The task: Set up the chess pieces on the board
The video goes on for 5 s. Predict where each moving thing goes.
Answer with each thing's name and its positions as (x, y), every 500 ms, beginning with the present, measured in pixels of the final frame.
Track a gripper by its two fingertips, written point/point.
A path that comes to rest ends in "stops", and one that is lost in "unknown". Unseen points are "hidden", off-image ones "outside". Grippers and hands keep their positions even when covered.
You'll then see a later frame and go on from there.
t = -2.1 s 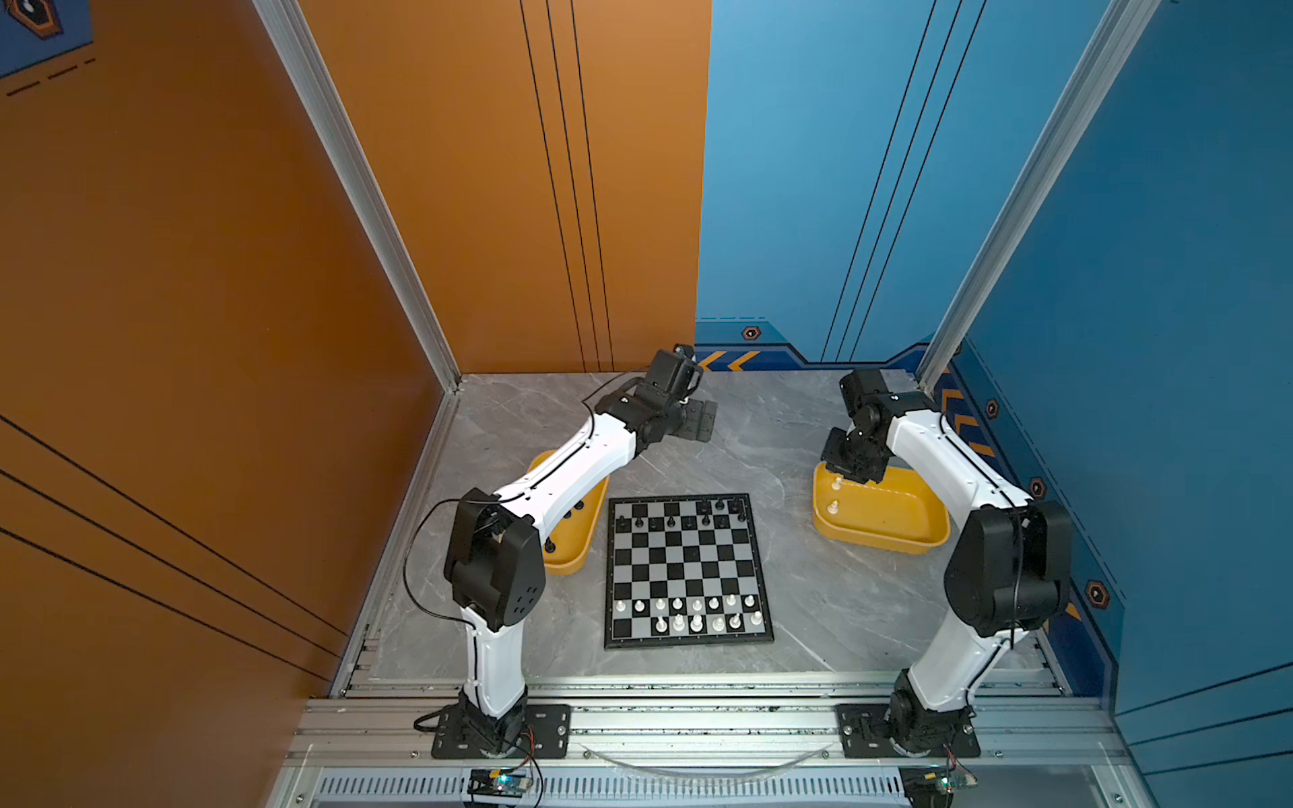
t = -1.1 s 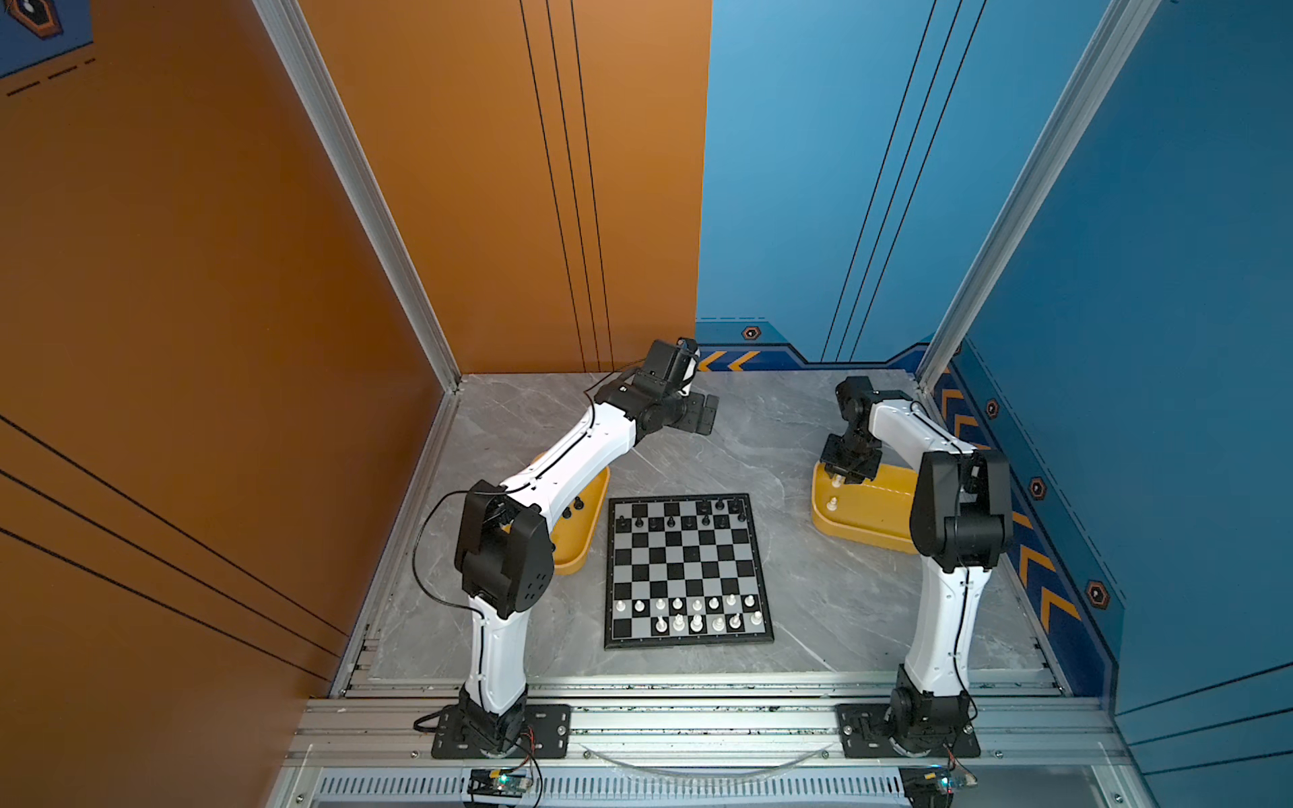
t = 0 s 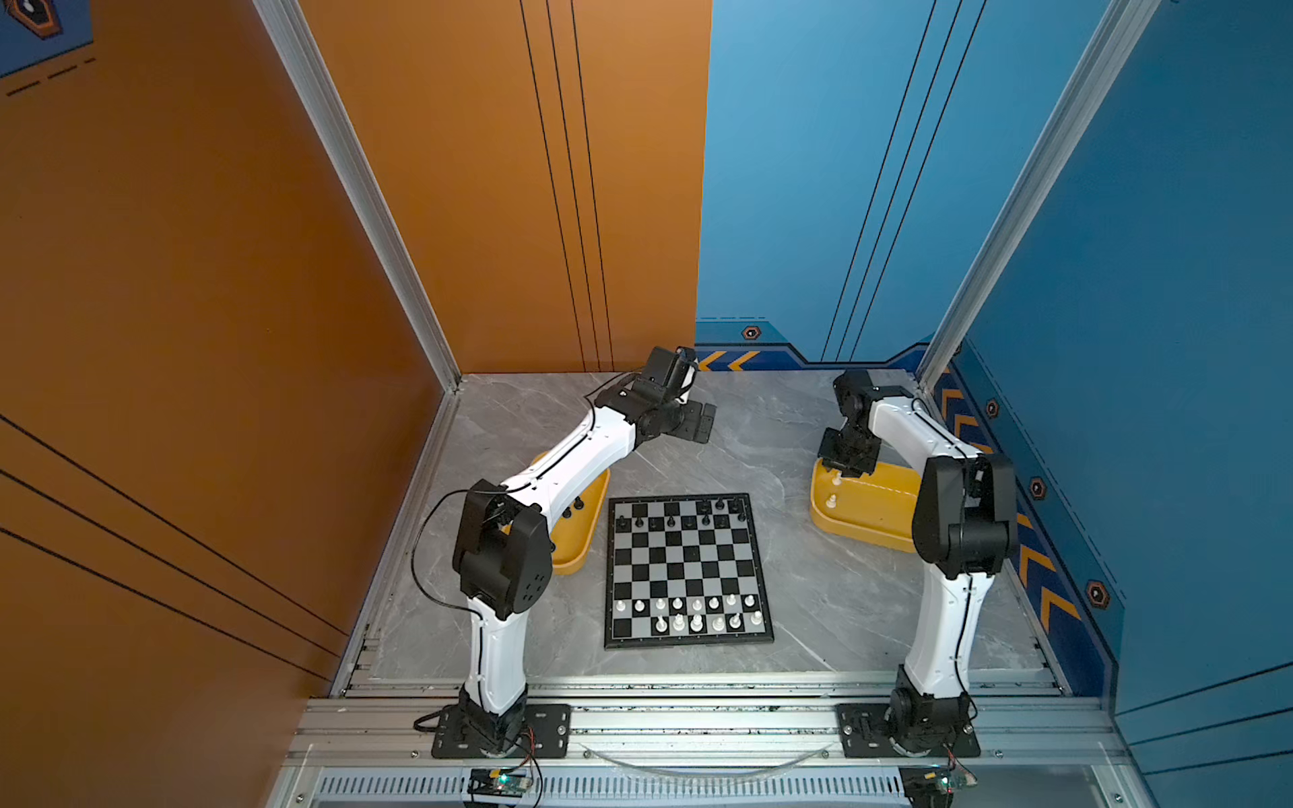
white chess piece: (830, 501) (830, 501) (830, 501) (831, 500) (832, 499) (828, 496) (821, 491) (807, 491) (792, 493) hidden hidden
robot's left gripper: (665, 409)/(710, 421) (656, 419)/(702, 431) (652, 426)/(698, 438) (652, 425)/(698, 437) (653, 419)/(700, 431) (653, 420)/(700, 432) (637, 434)/(685, 446) (610, 460)/(660, 470) (585, 480)/(637, 486) (554, 504)/(607, 503) (532, 520)/(584, 513)
robot's right gripper: (829, 469)/(842, 474) (825, 475)/(837, 480) (825, 491)/(838, 494) (827, 491)/(839, 495) (827, 496)/(837, 499) (831, 498)/(835, 500) (822, 489)/(826, 490) (811, 487)/(815, 487) (784, 486)/(788, 486) (703, 534)/(708, 533) (669, 579)/(674, 577)

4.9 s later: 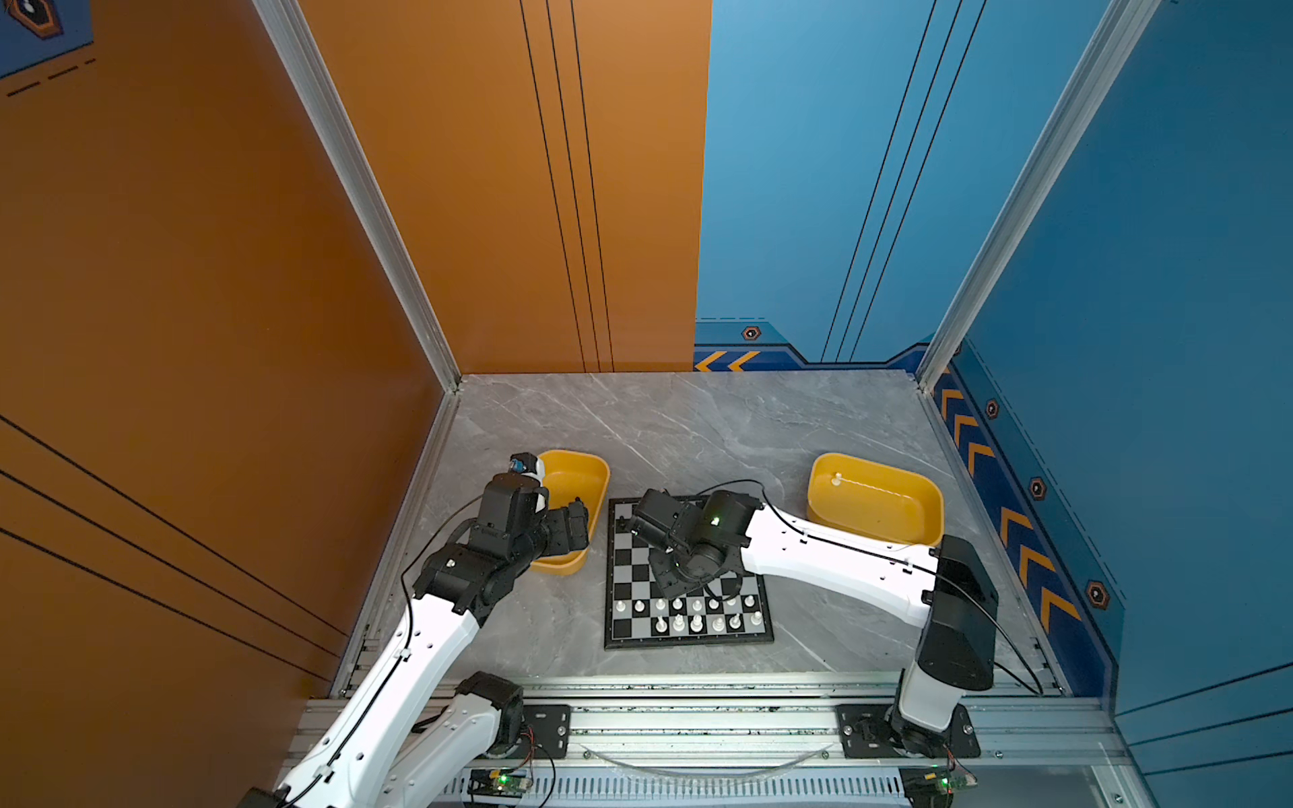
robot's left gripper: (534, 520)/(586, 513) (531, 524)/(583, 516) (528, 525)/(580, 518) (527, 528)/(580, 521) (527, 528)/(580, 521) (526, 528)/(579, 521) (526, 523)/(579, 517) (555, 471)/(606, 468) (612, 419)/(662, 423) (674, 400)/(721, 412) (682, 388)/(727, 397)
robot's right gripper: (674, 576)/(679, 574) (646, 610)/(650, 607) (637, 625)/(641, 622) (636, 624)/(640, 621) (634, 626)/(646, 618) (627, 618)/(648, 605) (637, 584)/(660, 573) (720, 507)/(745, 504) (803, 468)/(826, 472) (838, 468)/(855, 472) (831, 465)/(846, 470)

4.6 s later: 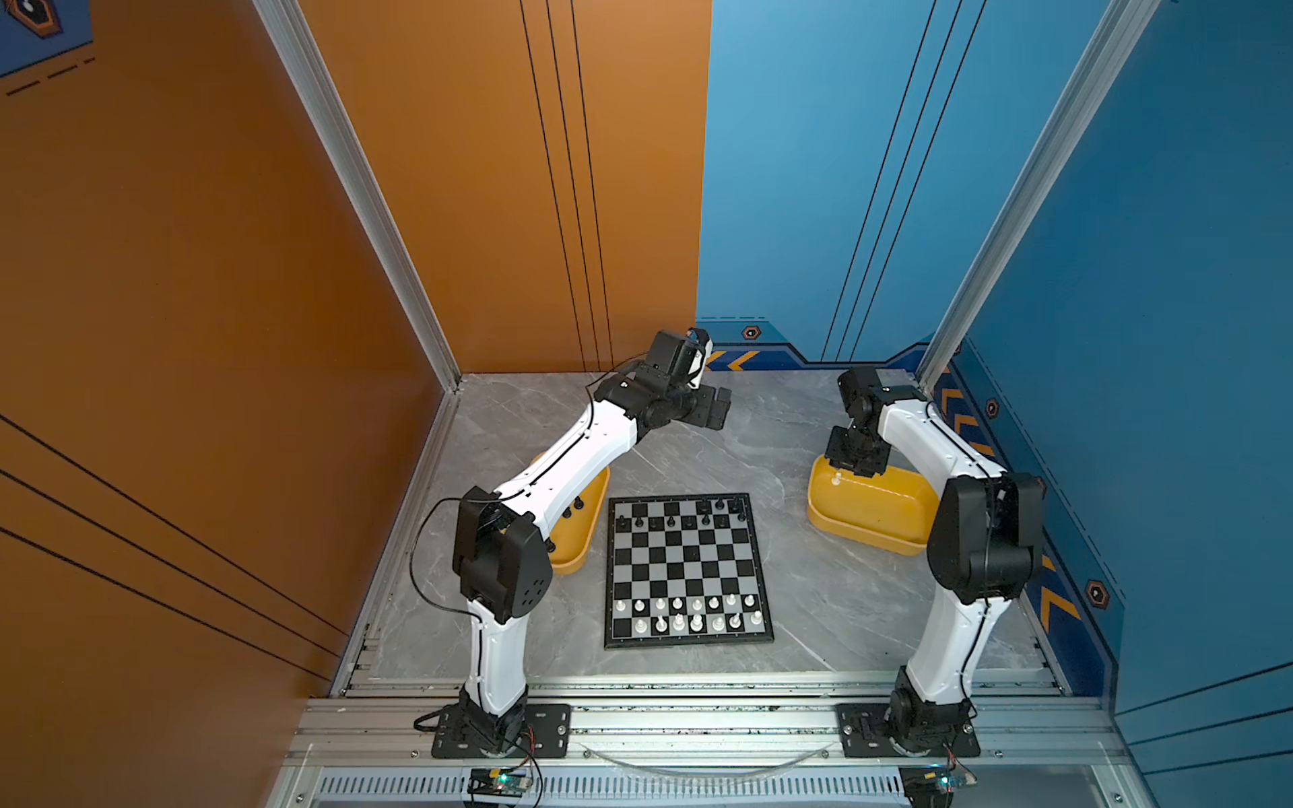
white chess piece: (836, 479) (836, 477) (835, 475) (835, 475) (838, 477) (838, 477) (838, 476) (838, 474) (838, 473) (834, 468) (811, 473)
robot's left gripper: (682, 394)/(728, 406) (674, 388)/(718, 395) (672, 389)/(717, 394) (679, 399)/(723, 405) (673, 403)/(718, 411) (668, 405)/(714, 414) (666, 409)/(713, 418) (667, 409)/(713, 419) (665, 407)/(711, 416) (664, 406)/(711, 416) (643, 421)/(690, 430)

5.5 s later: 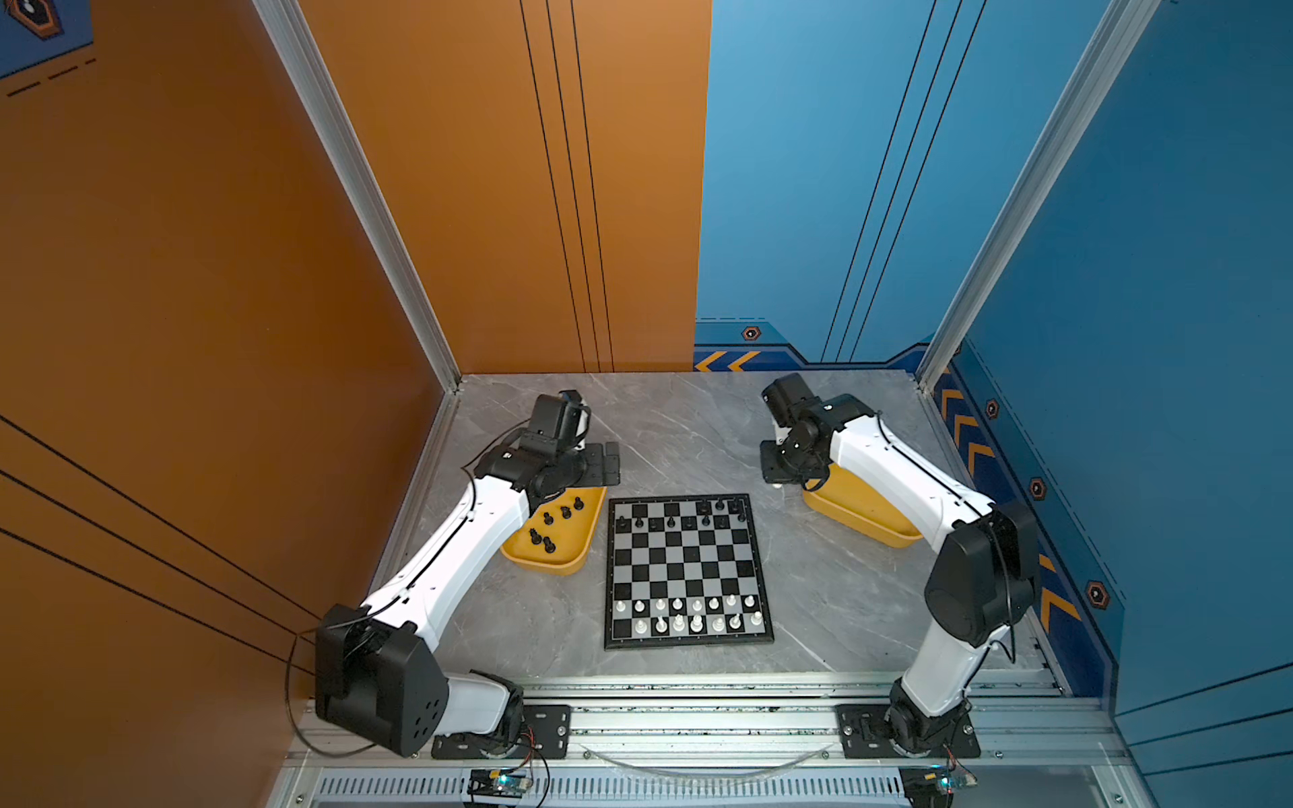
white chess piece: (778, 483) hidden hidden hidden hidden hidden hidden hidden (622, 628) stops
robot's left gripper: (570, 463)/(621, 461) (543, 497)/(593, 489) (537, 506)/(587, 498) (532, 507)/(582, 498) (527, 510)/(578, 500) (525, 512)/(576, 502) (525, 514)/(576, 504) (525, 514)/(575, 504) (527, 502)/(577, 491) (537, 499)/(587, 485) (553, 496)/(603, 485)
robot's right gripper: (776, 475)/(781, 475) (699, 553)/(704, 551) (647, 599)/(651, 596) (620, 626)/(624, 622) (616, 630)/(620, 626) (615, 622)/(619, 619) (614, 625)/(624, 618) (614, 618)/(630, 606) (638, 535)/(658, 526) (719, 467)/(740, 463) (736, 461)/(758, 459)

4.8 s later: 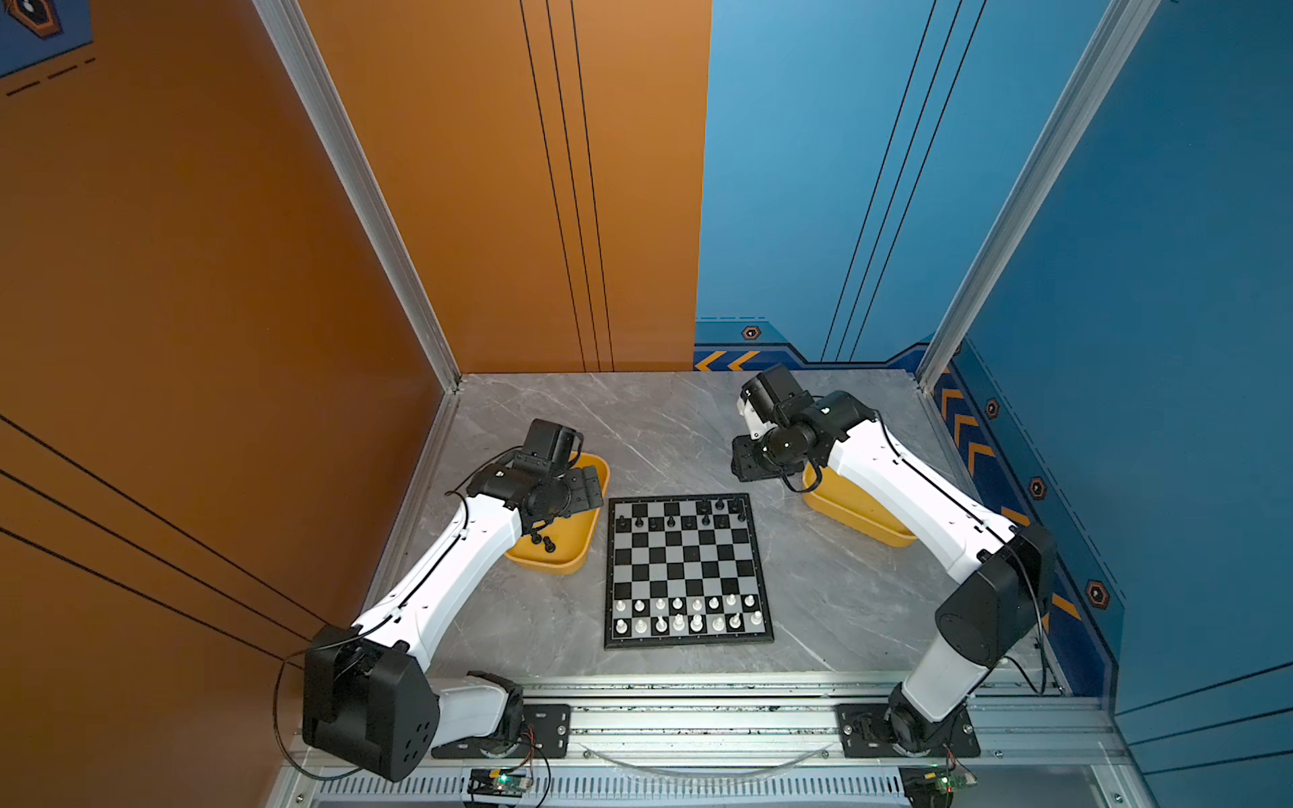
robot's left gripper: (545, 503)/(594, 491) (555, 479)/(606, 471) (556, 464)/(607, 466) (551, 468)/(597, 472) (554, 477)/(594, 480) (559, 482)/(592, 485) (560, 488)/(587, 490) stops
robot's right gripper: (733, 470)/(755, 467) (755, 437)/(777, 440) (750, 427)/(774, 431) (749, 424)/(775, 428) (739, 419)/(766, 423) stops

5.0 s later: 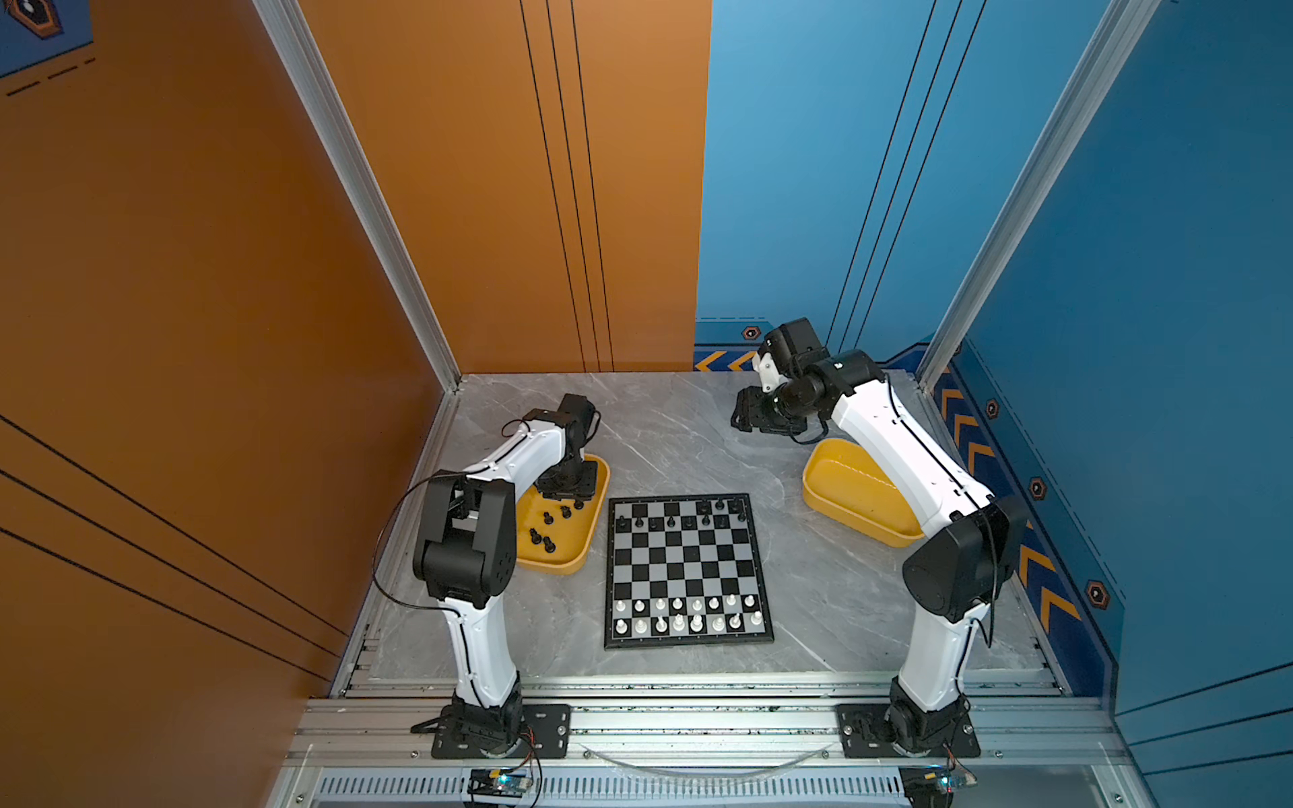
black chess piece: (578, 503) (578, 503) (578, 503) (578, 503) (578, 503) (578, 503) (578, 503) (578, 503) (579, 484) (623, 483) (652, 500)
robot's left gripper: (562, 498)/(584, 498) (562, 497)/(583, 497) (564, 495)/(582, 495) (568, 497)/(583, 498) (571, 496)/(583, 496) (572, 497)/(582, 497) (574, 498)/(581, 498) (576, 499)/(580, 499) (575, 475)/(579, 475) (623, 470)/(627, 471) (653, 496)/(657, 497)
robot's right gripper: (732, 423)/(761, 425) (732, 424)/(760, 426) (732, 426)/(761, 428) (732, 428)/(761, 430) (732, 428)/(761, 430) (733, 430)/(762, 432) (733, 430)/(762, 432) (733, 430)/(762, 432) (729, 442)/(758, 443) (748, 455)/(779, 456) (783, 464)/(814, 466)

